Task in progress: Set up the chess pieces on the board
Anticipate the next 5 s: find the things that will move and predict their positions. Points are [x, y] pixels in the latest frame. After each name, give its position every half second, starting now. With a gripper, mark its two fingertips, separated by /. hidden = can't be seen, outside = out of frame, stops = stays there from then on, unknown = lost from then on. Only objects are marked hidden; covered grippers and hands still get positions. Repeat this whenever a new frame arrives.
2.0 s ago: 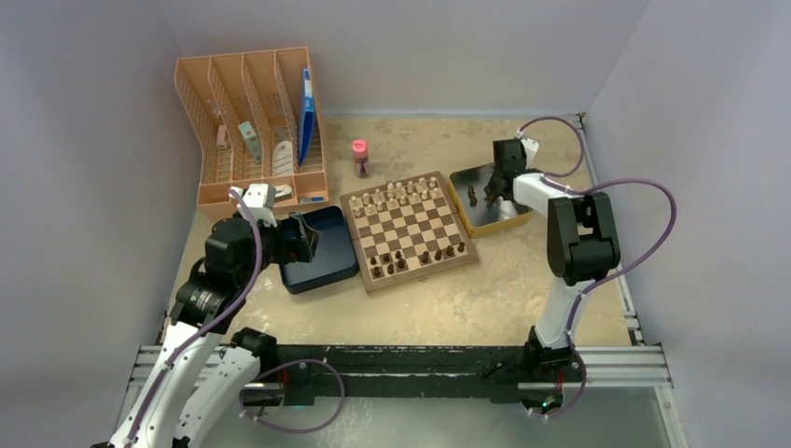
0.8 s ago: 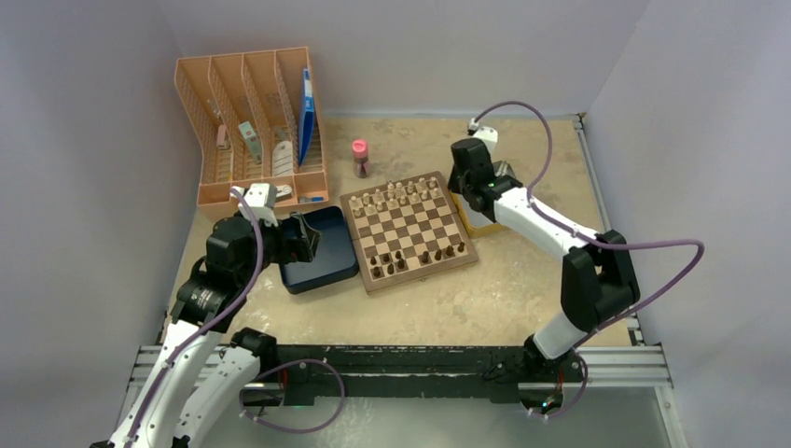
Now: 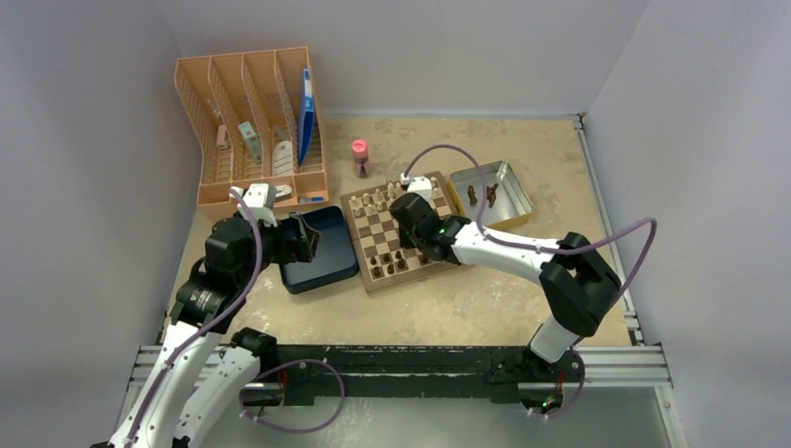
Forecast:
robot's right gripper: [405, 233]/[407, 232] [409, 243]/[411, 243] [406, 243]/[409, 243] [407, 247]/[413, 246] [403, 240]/[409, 239] [420, 212]/[427, 212] [470, 175]/[476, 176] [474, 187]/[481, 188] [472, 189]/[478, 190] [470, 194]/[474, 194] [471, 172]/[475, 172]

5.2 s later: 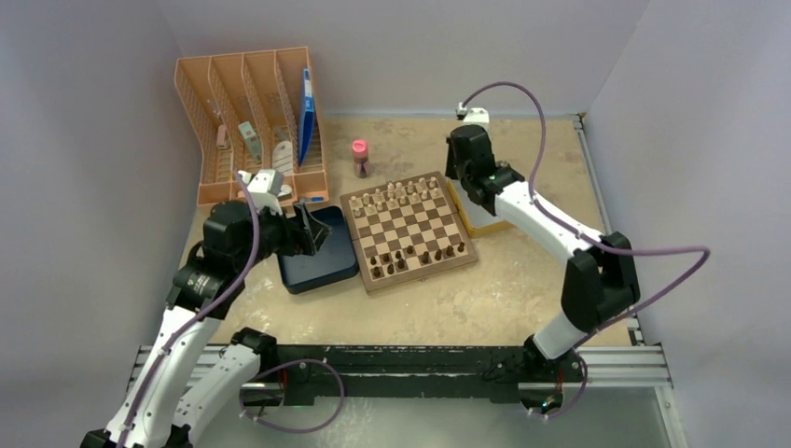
tall dark chess piece: hidden [408, 191] [393, 197] [388, 202] [383, 207] [381, 211] [380, 213] [379, 214] [379, 212] [378, 212] hidden
robot's left gripper: [302, 224]/[330, 227] [336, 201]/[356, 203] [362, 189]/[376, 190] [380, 192]/[389, 194] [387, 198]/[391, 199] [385, 201]/[387, 202] [378, 199]/[384, 205] [379, 204]/[385, 210] [380, 203]/[381, 205] [372, 197]/[374, 197] [398, 220]/[400, 221]
robot's right gripper: [452, 160]/[456, 160] [407, 193]/[411, 192] [391, 199]/[395, 196] [386, 204]/[389, 201] [384, 208]/[387, 204] [383, 212]/[386, 210] [381, 215]/[384, 212] [379, 217]/[382, 214] [376, 222]/[388, 212] [407, 210]/[431, 205] [469, 180]/[492, 187]

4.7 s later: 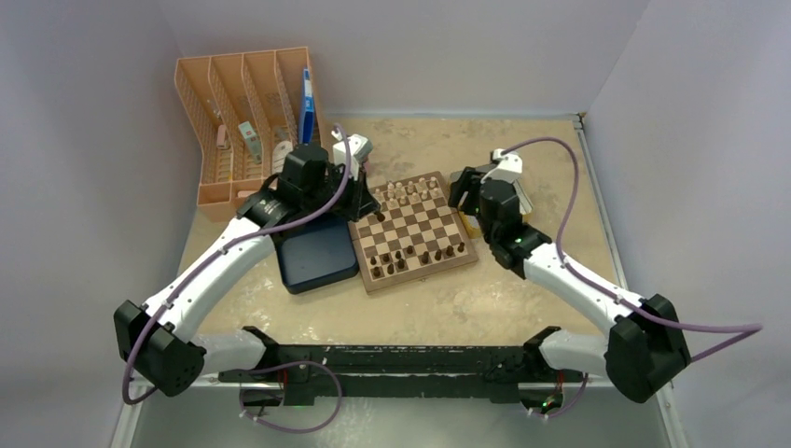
tall dark chess piece: [378, 213] hidden hidden hidden hidden hidden hidden hidden hidden hidden [413, 259]
robot's left gripper: [377, 203]/[378, 204] [415, 236]/[417, 237] [416, 243]/[417, 244] [414, 245]/[415, 246] [415, 246]/[417, 247] [415, 248]/[416, 249] [416, 248]/[418, 250] [414, 250]/[418, 253] [413, 249]/[420, 254] [413, 243]/[426, 252] [382, 204]/[406, 211]
robot's right gripper: [451, 185]/[475, 189] [469, 180]/[491, 187] [470, 181]/[492, 188] [471, 179]/[493, 186] [470, 179]/[492, 186] [469, 179]/[491, 186] [467, 180]/[489, 186] [467, 179]/[489, 185] [465, 180]/[487, 185] [463, 180]/[485, 186] [470, 177]/[486, 182]

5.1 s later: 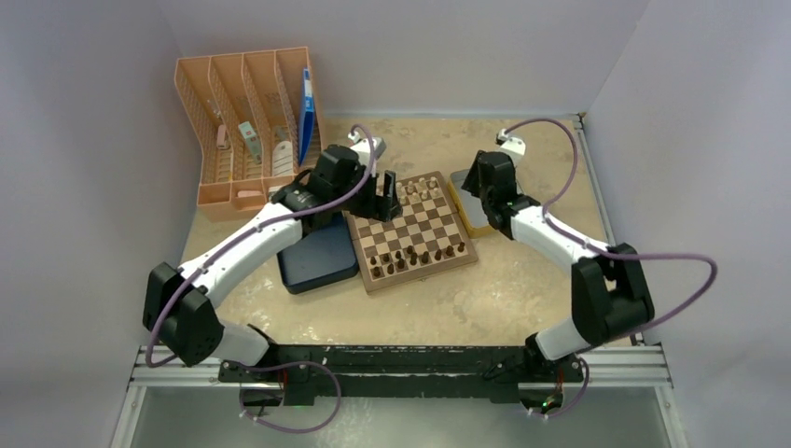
robot's left gripper: [375, 203]/[401, 210] [343, 225]/[369, 240] [335, 228]/[361, 243] stops
robot's right gripper: [471, 175]/[486, 180] [482, 177]/[493, 179] [484, 183]/[494, 183] [485, 184]/[493, 185] [483, 188]/[489, 189] [482, 191]/[488, 191] [486, 193]/[492, 193] [491, 193]/[492, 193] [494, 177]/[499, 178] [491, 186]/[498, 186] [486, 187]/[496, 185]

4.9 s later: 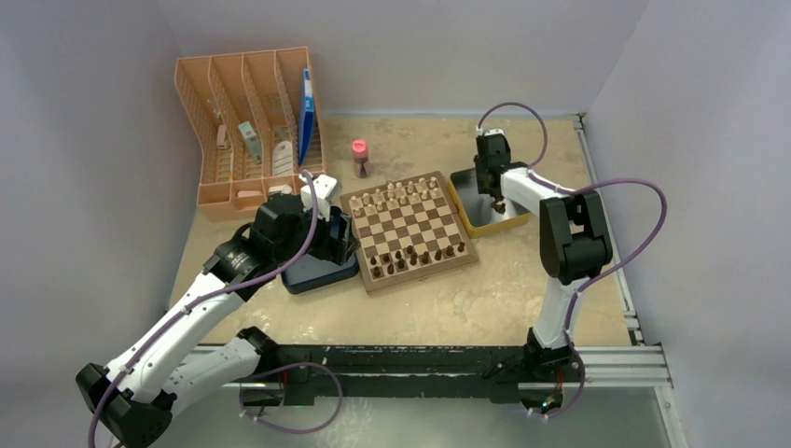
robot's right gripper: [488, 187]/[498, 185] [481, 192]/[492, 189] [488, 187]/[500, 183] [487, 190]/[498, 186] [486, 191]/[495, 188] [484, 193]/[493, 189] [488, 191]/[495, 186] [491, 198]/[496, 193] [494, 193]/[494, 193] [495, 167]/[495, 167] [461, 171]/[461, 171]

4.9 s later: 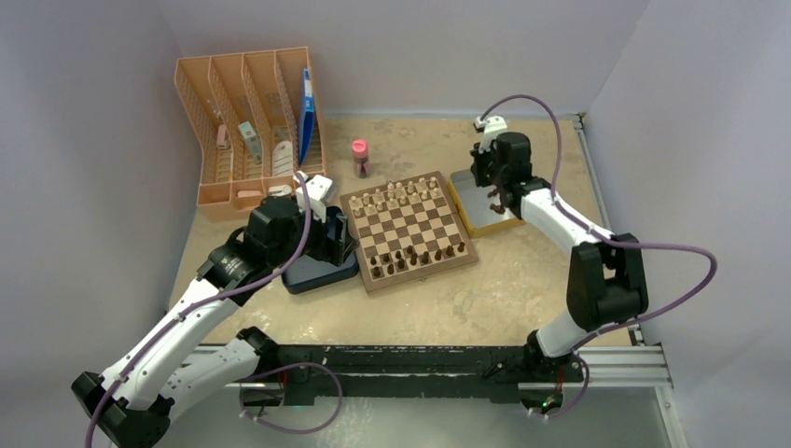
robot's right gripper: [473, 167]/[473, 167] [428, 203]/[428, 203] [419, 219]/[420, 218] [414, 225]/[416, 224] [415, 226]/[419, 225] [415, 224]/[418, 223] [416, 215]/[420, 214] [418, 214]/[424, 214] [416, 216]/[421, 216] stops

